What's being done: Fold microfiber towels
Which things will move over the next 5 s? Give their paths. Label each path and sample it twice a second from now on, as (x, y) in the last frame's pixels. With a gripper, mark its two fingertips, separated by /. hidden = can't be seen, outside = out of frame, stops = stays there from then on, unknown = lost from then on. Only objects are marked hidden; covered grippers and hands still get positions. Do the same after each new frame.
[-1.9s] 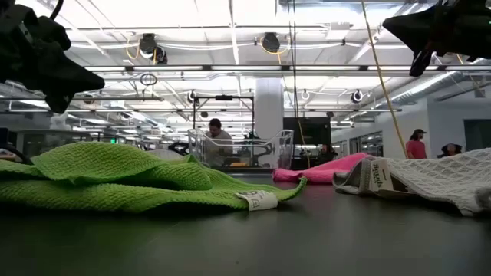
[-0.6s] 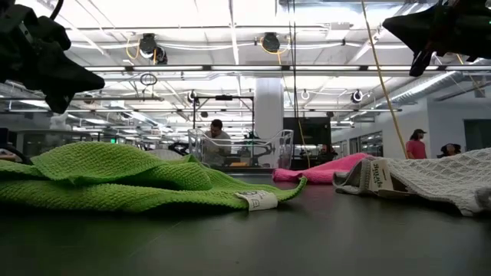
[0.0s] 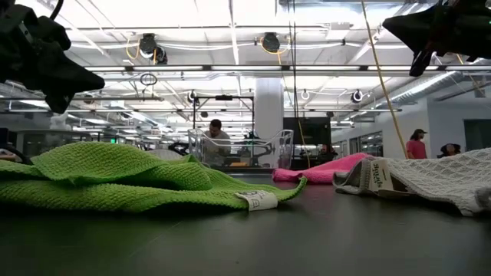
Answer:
robot's left gripper: (103, 83)/(102, 80) (103, 83)/(102, 80) (103, 83)/(102, 80) (111, 76)/(111, 73) (115, 43)/(114, 40) (115, 7)/(114, 4) outside (138, 7)/(139, 5) (140, 13)/(142, 11) stops
robot's right gripper: (383, 30)/(383, 30) (383, 30)/(383, 30) (385, 26)/(385, 26) (386, 23)/(386, 23) (382, 34)/(382, 34) outside (320, 17)/(321, 20) (347, 99)/(350, 97) (392, 151)/(395, 150) (388, 139)/(392, 151) (430, 150)/(428, 159)

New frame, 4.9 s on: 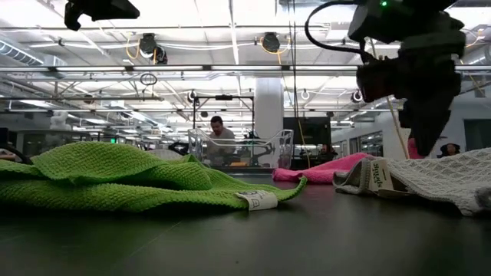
gray waffle towel: (430, 179) (432, 179) (430, 182) (427, 180) (447, 182) (443, 180) (414, 164) (345, 138) (325, 145) (312, 152) (311, 158)
robot's left gripper: (140, 13)/(142, 12) (140, 17)/(142, 15) (140, 20)/(141, 19) (142, 19)/(144, 17) (143, 19)/(144, 17) (177, 55)/(178, 55) (183, 24)/(183, 24) (210, 31)/(210, 31) (220, 32)/(221, 29) stops
robot's right gripper: (425, 144)/(425, 155) (454, 181)/(447, 188) (441, 194)/(438, 197) (423, 169)/(423, 169) (489, 175)/(489, 175) (479, 174)/(479, 174) (384, 115)/(384, 115) (296, 29)/(296, 29) (294, 49)/(294, 49) (268, 108)/(268, 109) (277, 73)/(278, 84)

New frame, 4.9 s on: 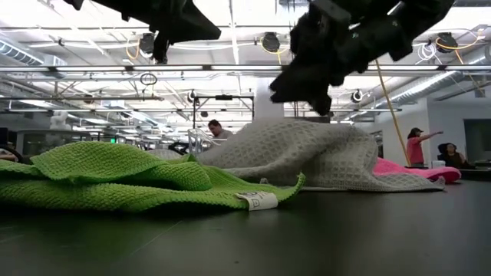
green microfiber towel: (127, 179) (127, 179) (127, 179) (127, 179) (127, 179) (127, 179) (127, 179) (127, 179) (115, 178) (69, 173) (63, 175)
pink microfiber towel: (364, 170) (364, 170) (374, 170) (385, 170) (392, 169) stops
off-white towel: (157, 162) (157, 162) (157, 162) (157, 162) (157, 162) (157, 162) hidden hidden hidden (111, 163) (111, 163)
robot's left gripper: (221, 32)/(222, 30) (221, 33)/(222, 31) (221, 33)/(221, 32) (220, 36)/(221, 34) (188, 101)/(188, 100) (197, 136)/(197, 136) (124, 171)/(124, 171) (166, 106)/(166, 106) (133, 156)/(133, 156) outside (173, 83)/(173, 83)
robot's right gripper: (272, 85)/(273, 95) (326, 131)/(326, 131) (345, 180)/(345, 180) (335, 136)/(335, 136) (320, 103)/(320, 103) (319, 103)/(319, 103) (319, 103)/(319, 103) (320, 104)/(320, 104) (320, 103)/(320, 103) (324, 106)/(324, 106) (380, 118)/(380, 118)

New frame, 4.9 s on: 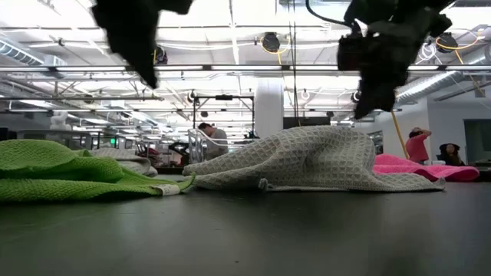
gray waffle towel: (315, 161) (314, 161) (313, 161) (312, 161) (312, 153) (312, 145) (312, 139) stops
robot's left gripper: (159, 85)/(159, 85) (185, 92)/(185, 91) (188, 92)/(189, 91) (188, 92)/(190, 91) (188, 92)/(190, 91) (202, 92)/(202, 91) (250, 75)/(251, 74) (254, 123)/(253, 124) (257, 137)/(254, 143) (248, 177)/(240, 191) (245, 185)/(244, 192)
robot's right gripper: (359, 116)/(359, 116) (431, 134)/(431, 145) (448, 172)/(452, 191) (417, 180)/(419, 191) (399, 173)/(399, 173) (344, 62)/(344, 63) (326, 45)/(326, 45) (327, 50)/(327, 50) (328, 48)/(328, 48) (329, 44)/(329, 44) (329, 44)/(329, 44)

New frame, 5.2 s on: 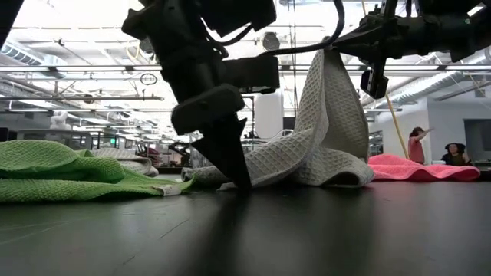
gray waffle towel: (315, 140) (299, 123) (299, 98) (264, 97) (269, 92) (274, 92) (288, 96) (292, 126) (283, 153) (289, 159) (298, 168)
robot's left gripper: (246, 188)/(246, 189) (220, 99)/(220, 99) (208, 22)/(208, 22) outside (198, 16)/(198, 16) (184, 22)/(184, 22) (173, 4)/(173, 4) (200, 57)/(200, 57) (206, 106)/(206, 106) (199, 130)/(200, 130) (202, 133)/(206, 134)
robot's right gripper: (329, 44)/(329, 44) (329, 1)/(329, 1) outside outside (326, 20)/(326, 20) (384, 1)/(384, 1) outside (401, 88)/(401, 88) (363, 122)/(363, 122) (366, 134)/(366, 134) (361, 133)/(366, 137)

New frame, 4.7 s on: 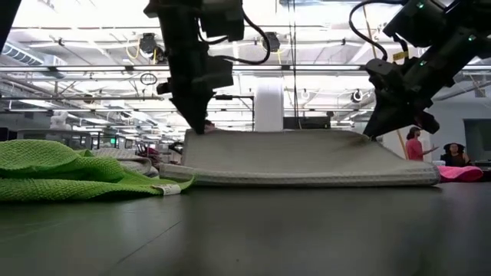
gray waffle towel: (292, 161) (303, 173) (301, 176) (301, 176) (301, 176) (302, 176) (302, 176) (301, 176) (300, 174) (300, 170) (299, 166)
robot's left gripper: (201, 133)/(203, 133) (202, 134)/(206, 135) (197, 129)/(196, 130) (202, 121)/(197, 123) (187, 158)/(182, 164) (186, 165)/(181, 170) (191, 164)/(187, 169) (193, 163)/(189, 168) (185, 167)/(182, 172) (172, 169)/(172, 169) (181, 164)/(181, 164)
robot's right gripper: (365, 133)/(366, 135) (356, 128)/(362, 133) (383, 117)/(383, 118) (410, 112)/(408, 124) (426, 140)/(418, 153) (443, 166)/(429, 175) (429, 142)/(409, 146) (436, 186)/(413, 183) (416, 184)/(405, 182) (409, 165)/(408, 165) (382, 140)/(382, 140)

